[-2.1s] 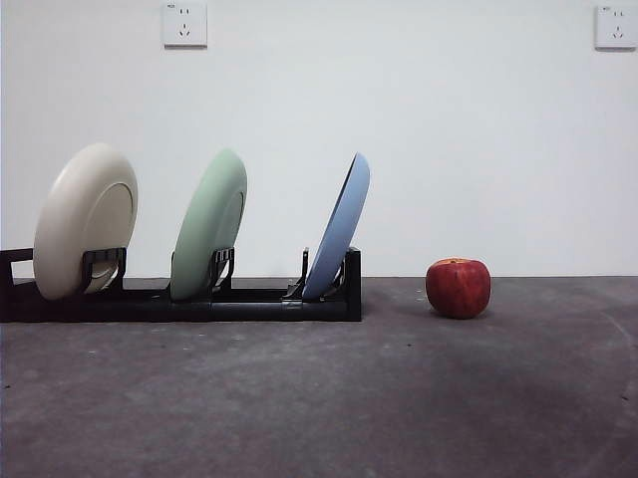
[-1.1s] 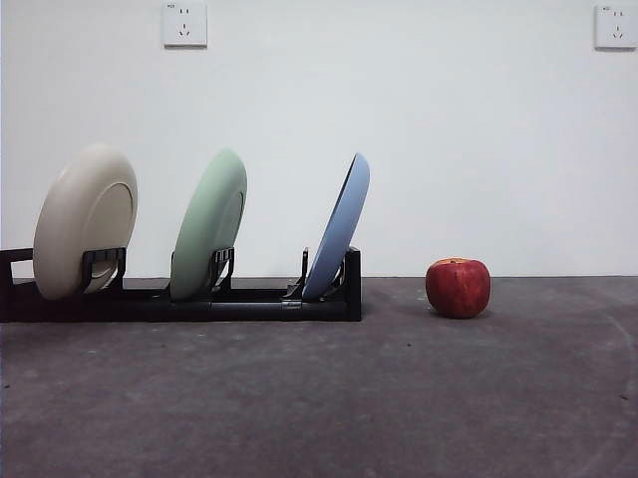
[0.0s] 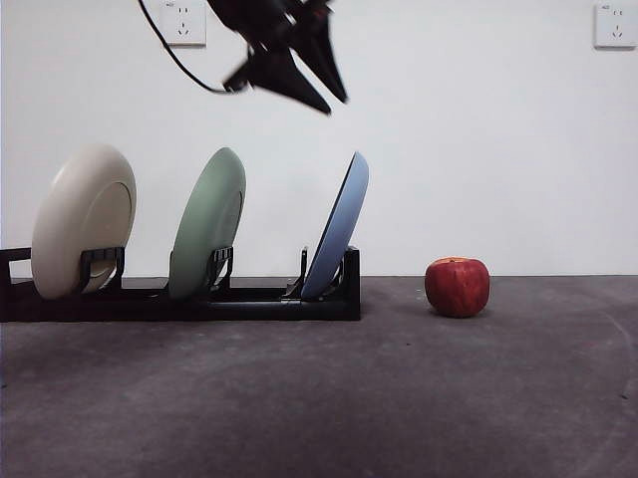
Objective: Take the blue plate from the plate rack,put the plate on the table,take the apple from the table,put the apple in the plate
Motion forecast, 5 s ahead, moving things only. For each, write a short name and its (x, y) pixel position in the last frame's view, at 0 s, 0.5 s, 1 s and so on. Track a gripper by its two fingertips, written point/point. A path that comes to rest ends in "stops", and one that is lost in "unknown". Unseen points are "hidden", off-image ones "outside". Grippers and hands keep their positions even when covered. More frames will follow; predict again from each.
blue plate: (337, 226) (337, 226) (337, 226) (337, 209) (344, 107) (327, 78) (301, 171) (279, 298) (269, 354) (265, 372) (265, 372)
left gripper: (330, 113)/(346, 102) (344, 147)/(379, 127) (346, 175)/(375, 164) (358, 156)/(370, 159) (364, 38)/(375, 42) (370, 9)/(382, 16) (345, 142)/(353, 154) (302, 297)/(314, 319) (291, 295)/(315, 314) (307, 197)/(347, 198) outside
right gripper: outside outside outside outside outside outside outside outside outside (585, 80)/(625, 108) (427, 178)/(508, 193)

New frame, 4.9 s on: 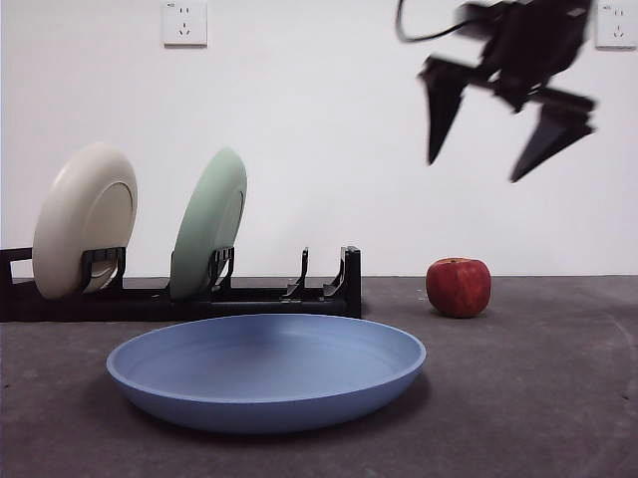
red apple: (458, 288) (458, 288) (467, 289) (380, 160) (266, 234) (244, 329) (240, 329) (234, 330) stops
right gripper: (431, 164)/(512, 181) (404, 273)/(479, 273) (428, 298)/(494, 295) (338, 171)/(412, 178) (211, 249)/(305, 253) (182, 348)/(293, 343) (188, 328)/(313, 327) (344, 60)/(452, 70) outside outside outside

